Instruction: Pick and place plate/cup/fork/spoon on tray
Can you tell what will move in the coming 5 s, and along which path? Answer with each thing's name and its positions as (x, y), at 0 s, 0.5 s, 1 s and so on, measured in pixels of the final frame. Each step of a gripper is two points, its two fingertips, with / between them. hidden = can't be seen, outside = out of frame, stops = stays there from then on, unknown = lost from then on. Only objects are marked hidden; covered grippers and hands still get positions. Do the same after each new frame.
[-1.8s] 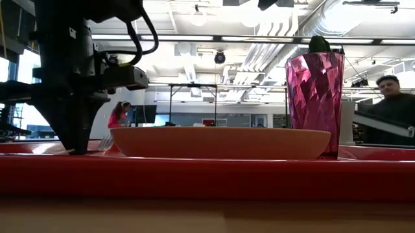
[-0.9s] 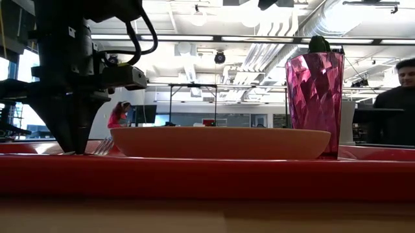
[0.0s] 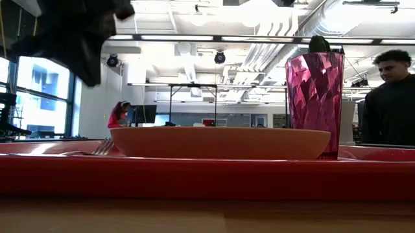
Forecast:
robot's left gripper: (92, 87)/(96, 86) (103, 43)/(105, 40) (101, 31)/(101, 28) (101, 31)/(101, 28) (101, 31)/(102, 27) (103, 29)/(104, 26) (106, 31)/(107, 27) stops
robot's right gripper: (282, 2)/(285, 7) outside outside outside outside outside outside outside outside outside outside

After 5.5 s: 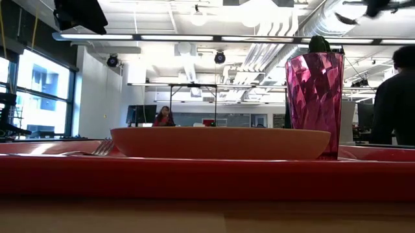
silver spoon: (355, 18) hidden hidden hidden (213, 61) (208, 103) (205, 122) hidden hidden hidden hidden
robot's left gripper: (105, 33)/(106, 26) (103, 33)/(104, 25) (99, 40)/(100, 33) (100, 40)/(101, 34) (102, 40)/(105, 34) (103, 40)/(106, 34) stops
robot's right gripper: (369, 18)/(369, 18) outside outside (218, 10)/(218, 10) (210, 68)/(210, 68) (206, 110)/(206, 110) (204, 129)/(204, 129) (201, 133)/(201, 133) (205, 137)/(205, 137) (206, 145)/(206, 145) (212, 147)/(212, 148)

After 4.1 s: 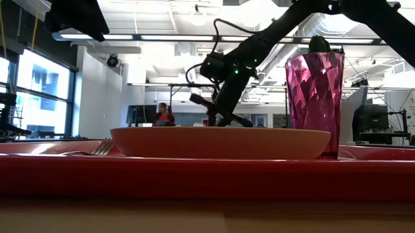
robot's left gripper: (104, 40)/(108, 34) (105, 40)/(108, 33) (105, 40)/(108, 33) (105, 40)/(108, 33) (105, 40)/(108, 33) (112, 44)/(116, 39) (122, 53)/(126, 49) (135, 55)/(141, 51) (174, 19)/(178, 13) (190, 32)/(195, 29) (196, 75)/(202, 72)
robot's right gripper: (205, 139)/(205, 139) (208, 146)/(208, 146) (212, 147)/(213, 148) (210, 145)/(213, 146) (209, 112)/(212, 113) (197, 40)/(200, 42) outside outside outside outside outside

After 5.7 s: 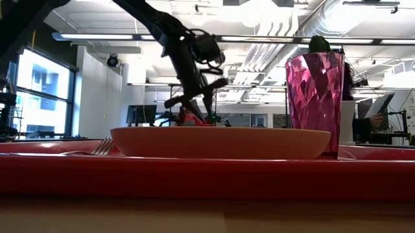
robot's left gripper: (205, 121)/(211, 119) (211, 136)/(218, 134) (212, 141)/(218, 139) (215, 134)/(221, 131) (199, 130)/(205, 129) (207, 134)/(213, 132) (212, 139)/(218, 136) (211, 139)/(216, 136) (217, 127)/(223, 124) (228, 111)/(232, 107) (224, 109)/(224, 109)

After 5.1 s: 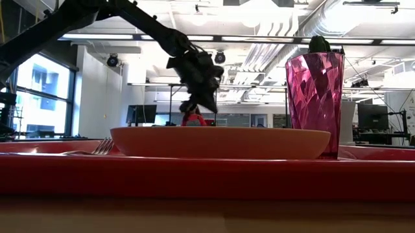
robot's left gripper: (217, 112)/(217, 112) (192, 119)/(192, 119) (210, 87)/(210, 87) (215, 86)/(215, 86) (221, 118)/(221, 118) (224, 126)/(224, 126) (222, 135)/(222, 135) (211, 139)/(211, 139) (212, 138)/(212, 138) (210, 133)/(210, 133) (209, 91)/(209, 91)

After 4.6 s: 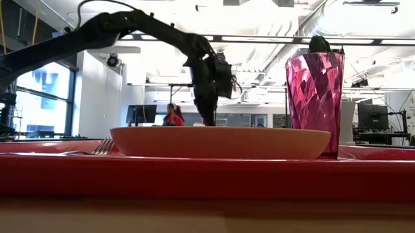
robot's left gripper: (211, 129)/(211, 129) (209, 83)/(209, 83) (189, 32)/(189, 32) (167, 8)/(167, 8) (157, 10)/(157, 10) (154, 13)/(154, 13) stops
robot's right gripper: outside outside outside (223, 1)/(230, 7) (210, 44)/(218, 49) (210, 77)/(219, 81) (205, 113)/(215, 115) (205, 135)/(215, 136) (207, 146)/(217, 147) (206, 146)/(217, 147) (209, 149)/(218, 150)

